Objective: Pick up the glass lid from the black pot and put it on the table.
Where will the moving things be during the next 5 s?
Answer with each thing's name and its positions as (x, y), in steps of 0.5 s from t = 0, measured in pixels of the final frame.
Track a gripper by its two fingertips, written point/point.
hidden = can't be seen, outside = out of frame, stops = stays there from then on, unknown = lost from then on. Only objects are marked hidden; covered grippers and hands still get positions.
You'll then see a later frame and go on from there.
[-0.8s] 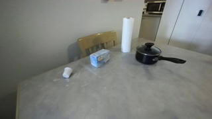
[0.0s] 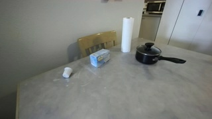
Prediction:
gripper: outside outside outside outside (211, 19)/outside (180, 24)/(194, 25) (172, 27)/(183, 31) (154, 35)/(161, 41) (149, 37)/(155, 42) (151, 43)/(157, 49) (150, 43)/(156, 49)

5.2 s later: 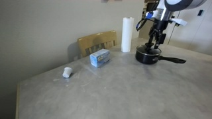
glass lid with black knob: (149, 50) (149, 50) (147, 49) (146, 48) (145, 47) (142, 55) (138, 71) (137, 84) (137, 86) stops
gripper: (150, 43)/(155, 49) (148, 44)/(153, 50) (147, 45)/(149, 49) (147, 45)/(148, 48) (146, 42)/(147, 45) (143, 49)/(144, 52) (140, 65)/(138, 69) (140, 79)/(136, 83) (140, 81)/(135, 85) (142, 71)/(135, 80) (144, 54)/(140, 64)

